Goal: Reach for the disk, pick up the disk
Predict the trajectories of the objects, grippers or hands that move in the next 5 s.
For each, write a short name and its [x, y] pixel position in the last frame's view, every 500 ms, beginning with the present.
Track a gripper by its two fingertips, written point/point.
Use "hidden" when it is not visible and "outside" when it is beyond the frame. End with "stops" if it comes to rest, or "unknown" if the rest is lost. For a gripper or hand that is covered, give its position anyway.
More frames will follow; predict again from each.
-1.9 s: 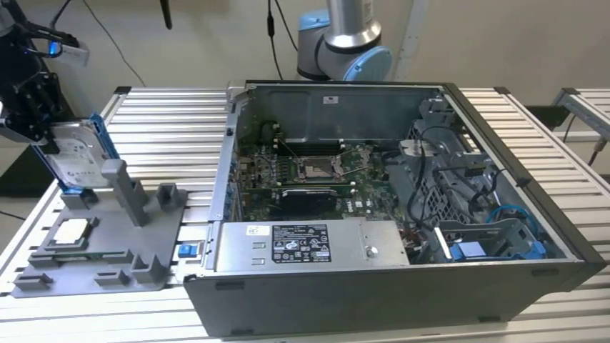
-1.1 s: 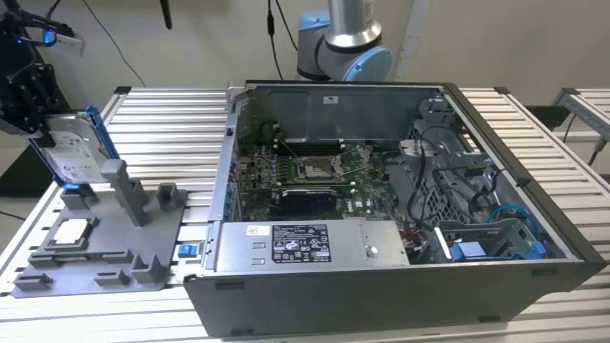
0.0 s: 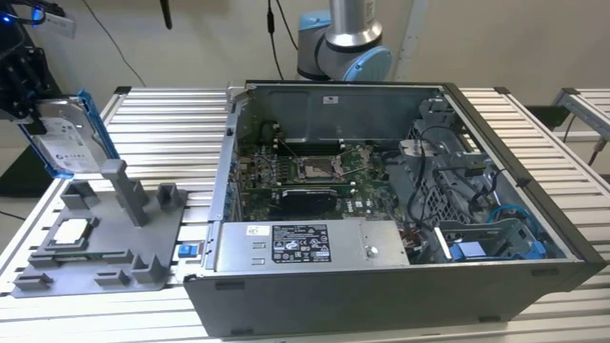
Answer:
hard disk in blue caddy: [69, 136] [66, 131] [64, 127] [61, 122] [58, 117] [56, 112] [53, 107] [51, 102] [48, 98] [45, 93] [43, 89]
gripper: [45, 129]/[45, 129] [41, 124]/[41, 124] [38, 119]/[38, 119] [35, 114]/[35, 114] [31, 109]/[31, 109] [28, 104]/[28, 104] [25, 99]/[25, 99] [21, 94]/[21, 94] [18, 90]/[18, 90] [15, 85]/[15, 85] [12, 80]/[12, 80]

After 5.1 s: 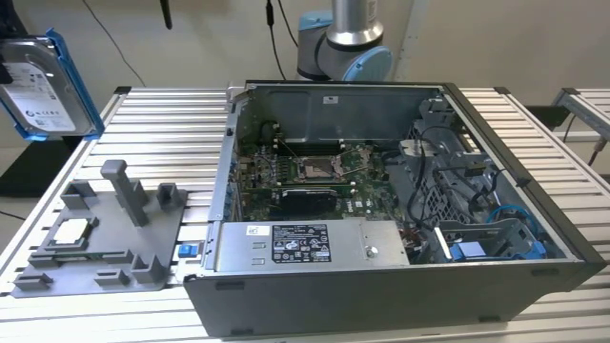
hard disk in blue caddy: [42, 88] [39, 83] [36, 79] [33, 74] [29, 65] [24, 56] [19, 48] [14, 40] [10, 30] [7, 25] [6, 22]
gripper: [11, 79]/[11, 79] [9, 75]/[9, 75] [6, 71]/[6, 71] [2, 65]/[2, 65] outside outside outside outside outside outside outside

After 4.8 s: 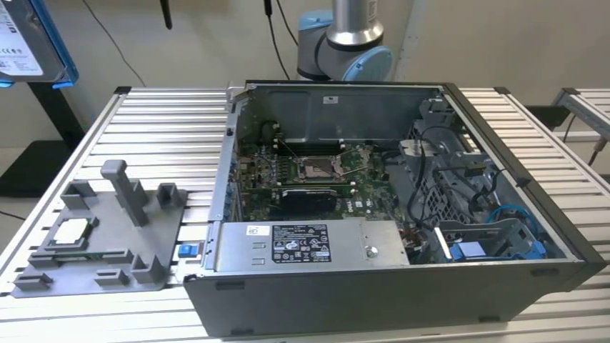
hard disk in blue caddy: [5, 22] [9, 22] [12, 22] [16, 22] [20, 22] [21, 22] [22, 22] [25, 22] [34, 22] [42, 23] [50, 23]
gripper: outside outside outside outside outside outside outside outside outside [9, 7]/[9, 7] [18, 7]/[18, 7]

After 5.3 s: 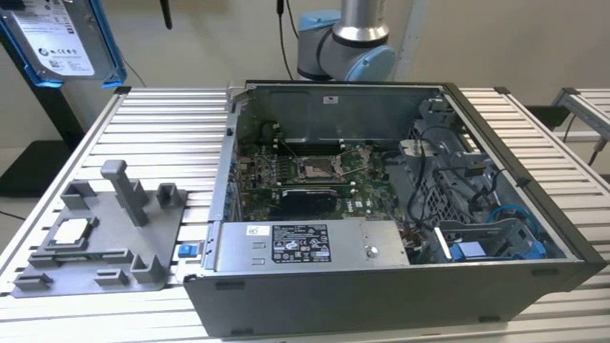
hard disk in blue caddy: [55, 23] [59, 23] [63, 23] [66, 23] [68, 23] [71, 23] [74, 23] [79, 23] [84, 23] [90, 23] [98, 23]
gripper: [23, 7]/[23, 7] [28, 7]/[28, 7] [31, 7]/[31, 7] [34, 7]/[34, 7] [38, 7]/[38, 7] [41, 7]/[41, 7] [44, 7]/[44, 7] [49, 7]/[49, 7] [55, 7]/[55, 7] [62, 7]/[62, 7] [71, 8]/[71, 8]

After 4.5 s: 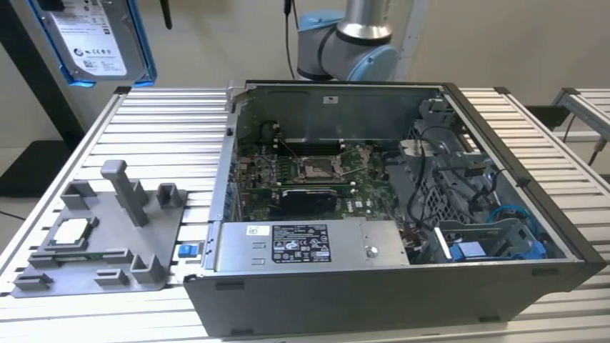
hard disk in blue caddy: [90, 23] [98, 23] [107, 23] [117, 23] [135, 23] [151, 23] [167, 23] [183, 23] [199, 23] [214, 23] [226, 23]
gripper: [62, 7]/[62, 7] [71, 8]/[71, 8] [79, 8]/[79, 8] [91, 8]/[91, 8] [110, 8]/[110, 8] [128, 8]/[128, 8] [144, 9]/[144, 9] [161, 9]/[161, 9] [177, 9]/[177, 9] [194, 9]/[194, 9] [207, 10]/[207, 10]

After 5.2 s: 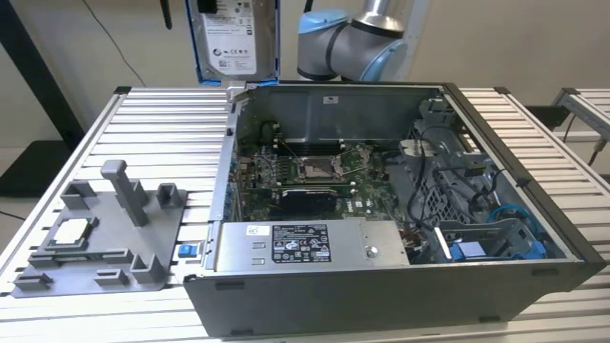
hard disk in blue caddy: [234, 23] [250, 23] [267, 23] [284, 23] [299, 23] [315, 23] [330, 23] [345, 23] [360, 23] [374, 23] [388, 23]
gripper: [213, 10]/[213, 10] [229, 10]/[229, 10] [247, 10]/[247, 10] [264, 10]/[264, 10] [281, 11]/[281, 11] [297, 11]/[297, 11] [312, 11]/[312, 11] [325, 11]/[325, 11] [341, 12]/[341, 12] [356, 12]/[356, 12] [370, 12]/[370, 12]

